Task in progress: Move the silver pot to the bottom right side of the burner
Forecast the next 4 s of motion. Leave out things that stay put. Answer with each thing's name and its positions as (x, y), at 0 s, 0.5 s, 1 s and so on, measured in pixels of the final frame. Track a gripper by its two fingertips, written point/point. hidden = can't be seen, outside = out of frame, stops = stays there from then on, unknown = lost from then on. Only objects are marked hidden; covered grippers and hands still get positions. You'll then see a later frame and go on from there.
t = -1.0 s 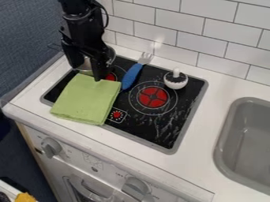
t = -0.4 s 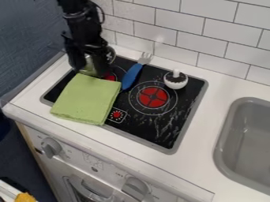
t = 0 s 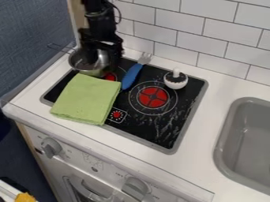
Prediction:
silver pot: (91, 62) (91, 61) (91, 61) (84, 51) (102, 67) (134, 110) (155, 124) stops
black robot gripper: (91, 65)/(113, 71) (99, 67)/(113, 72) (107, 70)/(114, 73) (104, 59)/(108, 61) (127, 81)/(132, 83) (155, 132)/(160, 135) (172, 147)/(176, 151) (169, 141)/(179, 149) (167, 137)/(180, 148)

